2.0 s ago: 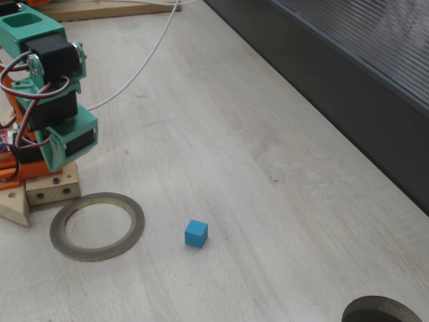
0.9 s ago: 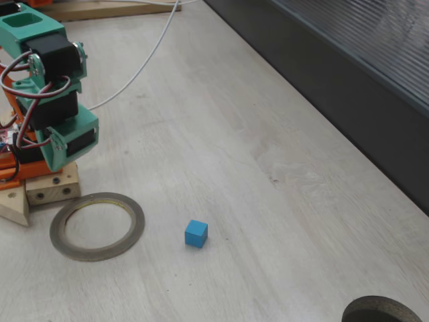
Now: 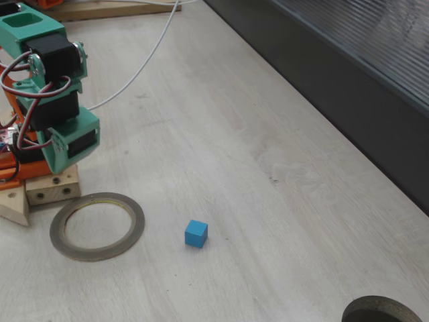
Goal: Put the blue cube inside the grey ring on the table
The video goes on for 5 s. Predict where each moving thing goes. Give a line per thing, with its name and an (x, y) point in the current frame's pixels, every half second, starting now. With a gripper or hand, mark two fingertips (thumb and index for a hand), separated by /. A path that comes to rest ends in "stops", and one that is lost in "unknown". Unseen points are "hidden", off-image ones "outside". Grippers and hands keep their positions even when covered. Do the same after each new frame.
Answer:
gripper: (67, 175)/(66, 176) (89, 181)/(88, 182) (118, 177)/(117, 178) (117, 177)/(117, 178) (128, 185)/(128, 186) (171, 202)/(170, 203) (191, 218)/(191, 219) (191, 233)/(190, 234) (191, 233)/(190, 234) (191, 233)/(190, 234) (191, 234)/(178, 253)

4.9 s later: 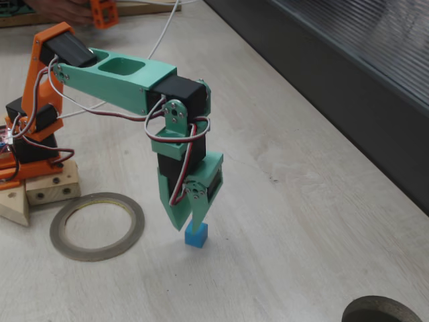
blue cube: (196, 233) (196, 233) (196, 233) (196, 233) (196, 233) (195, 231) (192, 221) (189, 210) (184, 196) (183, 196) (155, 188)
human hand: (88, 2)/(93, 14) (86, 4)/(96, 22) (90, 7)/(104, 27) (95, 8)/(113, 29) (95, 10)/(112, 31) (93, 11)/(108, 30) (90, 7)/(103, 21) (86, 3)/(98, 12) (82, 1)/(92, 5) outside outside
gripper: (191, 234)/(183, 245) (184, 228)/(150, 274) (177, 222)/(138, 272) (172, 229)/(134, 279) (171, 231)/(133, 280) (170, 234)/(148, 263) (170, 234)/(159, 248) (170, 234)/(159, 248) (182, 212)/(171, 226) (181, 213)/(170, 226) (152, 203)/(139, 216)

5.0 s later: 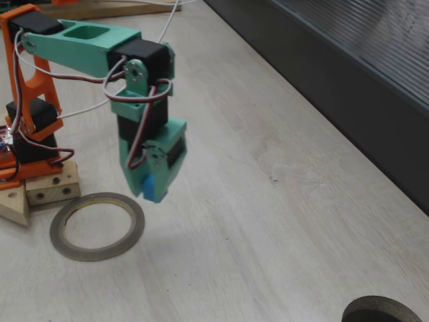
blue cube: (155, 188) (99, 183) (96, 186) (94, 188) (94, 198) (91, 202) stops
gripper: (152, 203)/(139, 216) (96, 195)/(79, 205) (77, 185)/(60, 195) (81, 190)/(64, 199) (92, 208)/(76, 218) (84, 213)/(67, 222) stops

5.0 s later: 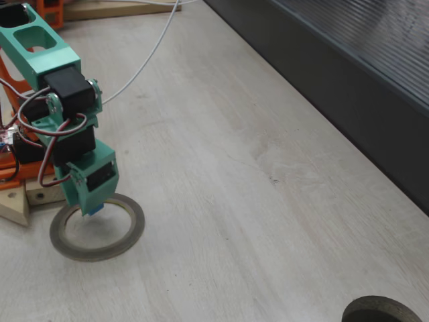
blue cube: (92, 202) (91, 202) (90, 203) (90, 203) (90, 203) (95, 207) (97, 213) (97, 219) (96, 224) stops
human hand: outside outside outside outside outside outside outside outside (54, 3)/(66, 17) (52, 3)/(64, 14) (49, 2)/(59, 9)
gripper: (84, 212)/(67, 221) (84, 212)/(67, 221) (84, 212)/(66, 221) (84, 212)/(67, 221) (84, 212)/(67, 221) (89, 220)/(72, 229) (92, 223)/(72, 234) (91, 223)/(71, 234) (91, 222)/(47, 246) (92, 222)/(48, 246) (104, 227)/(78, 241)

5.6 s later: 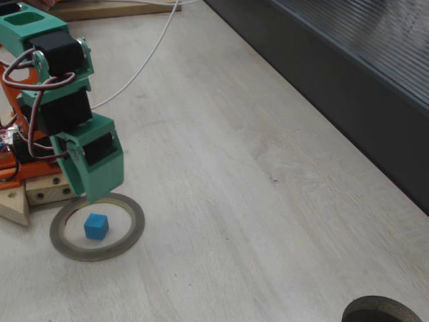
gripper: (98, 211)/(73, 224) (85, 194)/(82, 196) (78, 185)/(78, 185) (88, 177)/(88, 177) (80, 178)/(80, 178) stops

